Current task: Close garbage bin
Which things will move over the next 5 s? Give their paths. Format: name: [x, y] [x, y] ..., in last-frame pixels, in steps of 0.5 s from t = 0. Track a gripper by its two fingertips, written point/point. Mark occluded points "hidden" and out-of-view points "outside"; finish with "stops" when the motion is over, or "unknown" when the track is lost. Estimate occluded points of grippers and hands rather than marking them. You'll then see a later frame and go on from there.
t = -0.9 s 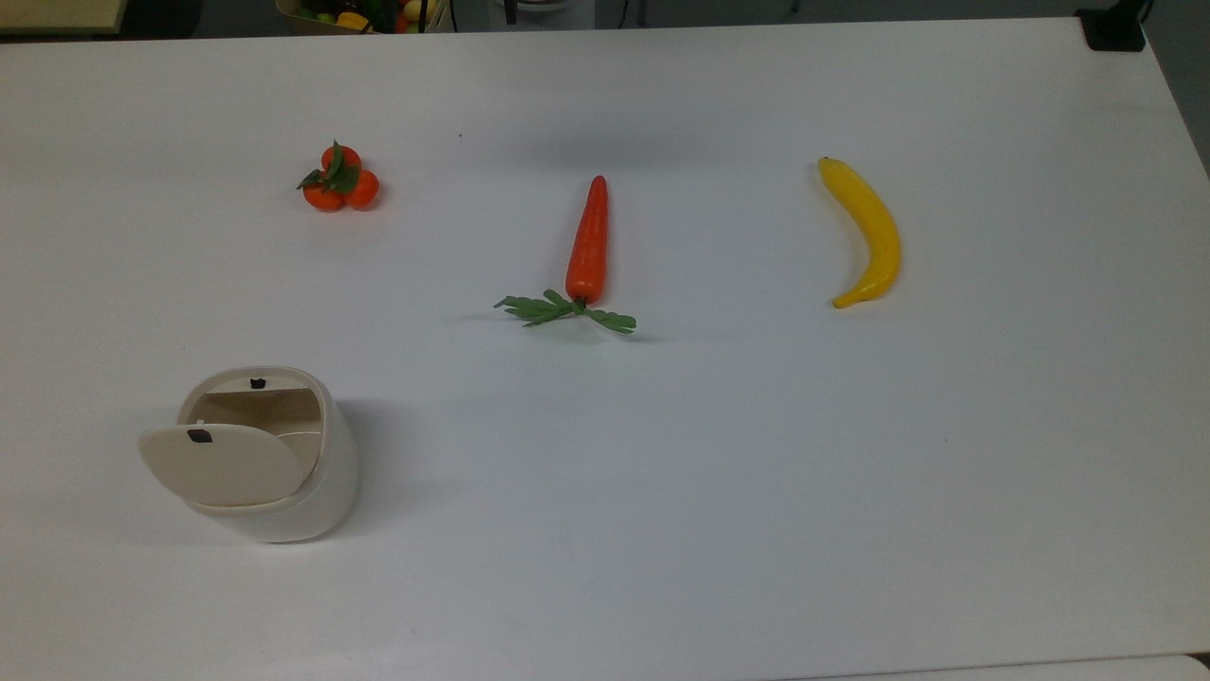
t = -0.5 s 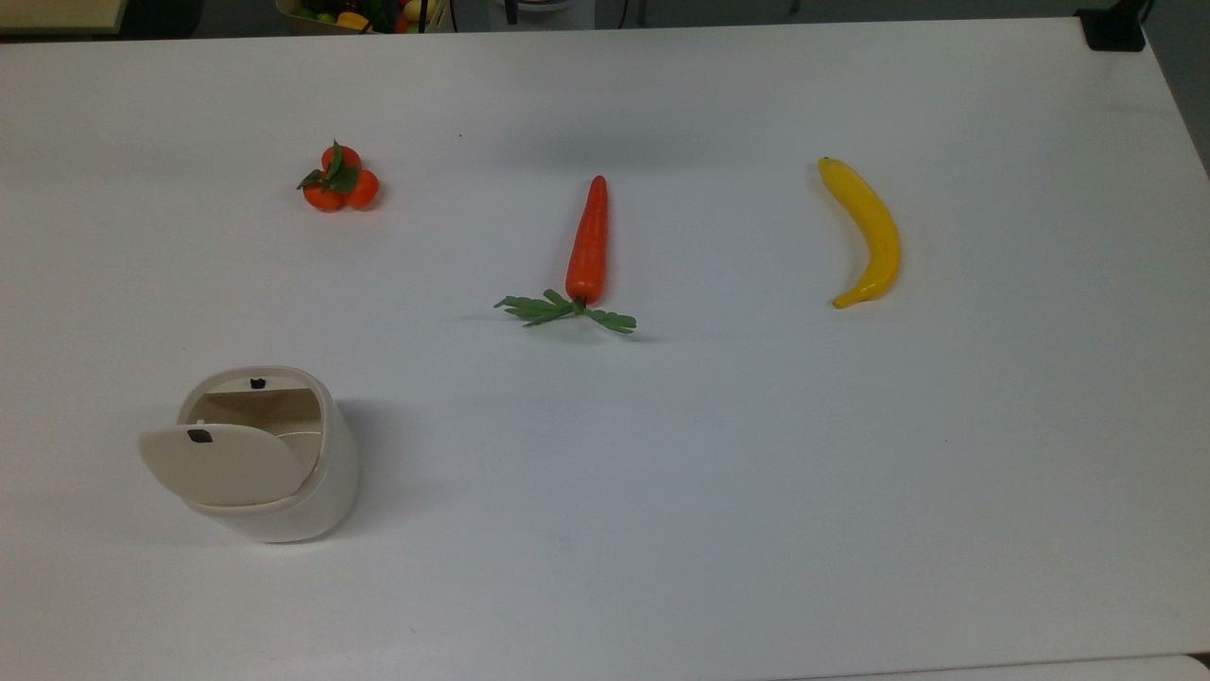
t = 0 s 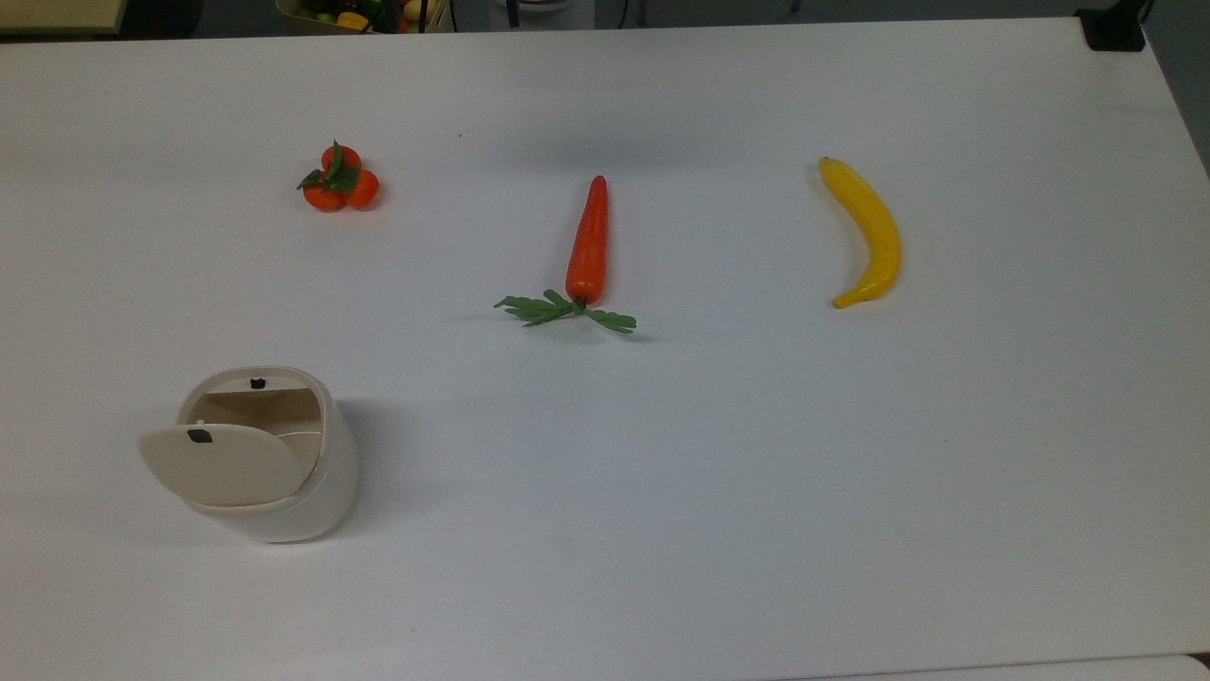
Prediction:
gripper: [401, 26]/[510, 24] [425, 39]/[495, 33] [466, 41]/[467, 41] [467, 58]/[467, 58] [425, 126]/[426, 126] [363, 187]/[364, 187] [297, 297]/[297, 297] [245, 386]/[246, 386] [209, 429]/[210, 429] [194, 442]/[195, 442] [193, 452]/[194, 452]

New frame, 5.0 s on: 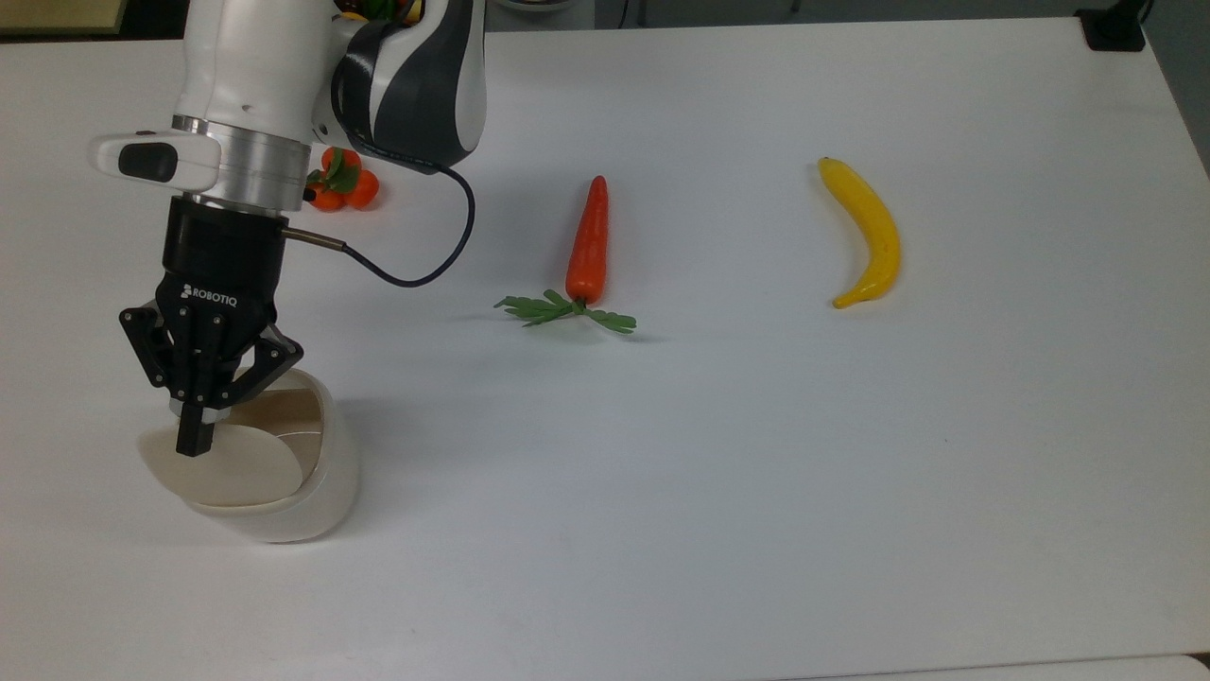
white bin lid: [221, 463] [221, 462] [227, 449] [239, 437] [245, 435] stops
gripper: [192, 452]/[193, 452] [166, 442]/[166, 442] [174, 420]/[175, 420] [202, 388]/[202, 388] [250, 397]/[250, 397] [257, 400]/[257, 400] [260, 403]/[260, 403] [254, 396]/[254, 396] [287, 290]/[288, 290] [336, 139]/[395, 139] [394, 0]/outside

